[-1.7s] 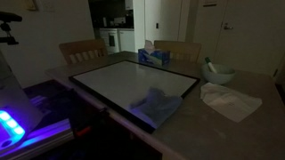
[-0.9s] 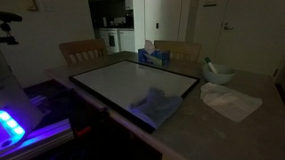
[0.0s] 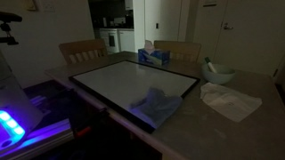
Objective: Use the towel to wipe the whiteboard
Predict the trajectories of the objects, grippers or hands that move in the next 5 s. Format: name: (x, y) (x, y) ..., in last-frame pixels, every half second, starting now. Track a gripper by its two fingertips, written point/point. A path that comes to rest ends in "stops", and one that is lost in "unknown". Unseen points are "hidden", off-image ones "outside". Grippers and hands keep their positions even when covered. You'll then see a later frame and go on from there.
gripper: outside outside outside/(175, 2) (178, 11)/(153, 16) (159, 26)/(133, 29) (153, 36)/(127, 37) (154, 47)/(129, 47) (154, 69)/(129, 66) (152, 87)/(129, 81) (156, 93)/(133, 85) (163, 83)/(140, 79)

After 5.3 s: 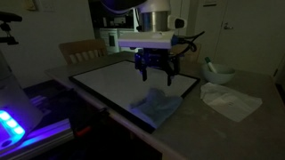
blue towel: (157, 107) (157, 107) (158, 107) (159, 107) (159, 106) (158, 104) (161, 101) (166, 98) (174, 94) (180, 91) (181, 88)
gripper: (169, 85)/(147, 81) (167, 97)/(146, 91) (168, 107)/(150, 100) (167, 106)/(160, 103) (164, 104)/(162, 103) (164, 102)/(161, 101) (165, 99)/(162, 98) (171, 95)/(168, 95) (178, 92)/(175, 91) (184, 89)/(182, 88) (187, 85)/(184, 84)

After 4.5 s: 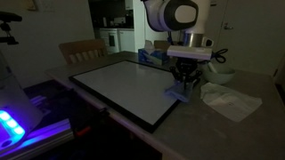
blue towel: (180, 91) (181, 88) (182, 85) (182, 83) (178, 81) (173, 79) (171, 79) (169, 80) (164, 82) (159, 83) (154, 85)
gripper: (184, 89)/(181, 89) (187, 85)/(184, 85) (188, 83)/(185, 83) (184, 81)/(182, 81) (180, 80)/(178, 79) (176, 78)/(174, 78) (176, 78)/(174, 78) (175, 80)/(173, 79) (175, 80)/(173, 79) (166, 81)/(164, 80) (160, 84)/(158, 83)

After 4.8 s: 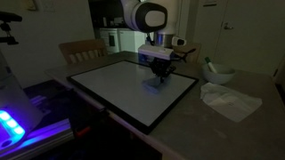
blue towel: (156, 84) (152, 87) (149, 91) (145, 94) (140, 96) (135, 99) (133, 100) (133, 101) (131, 101) (125, 99) (120, 99)
gripper: (162, 83)/(160, 82) (158, 85)/(156, 85) (156, 88)/(154, 87) (150, 92)/(148, 92) (144, 96)/(142, 95) (141, 97)/(139, 96) (141, 98)/(139, 97) (141, 100)/(138, 99) (140, 100)/(138, 99) (132, 97)/(130, 96) (128, 98)/(126, 96)

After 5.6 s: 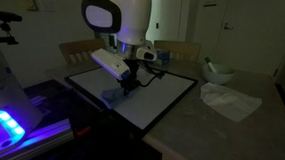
blue towel: (118, 96) (121, 93) (130, 90) (139, 88) (145, 86) (149, 85) (152, 83) (154, 81) (157, 79) (156, 77) (153, 75)
gripper: (126, 95)/(124, 93) (128, 92)/(126, 91) (136, 89)/(134, 89) (145, 87)/(143, 86) (151, 84)/(149, 84) (154, 83)/(152, 83) (158, 81)/(156, 81) (161, 79)/(159, 78) (163, 77)/(161, 77) (162, 76)/(160, 76) (158, 74)/(156, 73)

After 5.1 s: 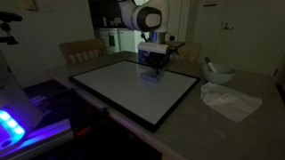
blue towel: (152, 75) (146, 76) (140, 78) (137, 80) (136, 80) (131, 82) (120, 86) (112, 90) (118, 88) (114, 86) (110, 85)
gripper: (157, 74)/(155, 74) (152, 76)/(150, 75) (144, 77)/(143, 77) (142, 78)/(140, 78) (141, 78)/(139, 78) (136, 80)/(134, 79) (125, 86)/(123, 85) (119, 89)/(117, 88) (125, 85)/(124, 84) (120, 83)/(118, 82) (117, 83)/(115, 82)

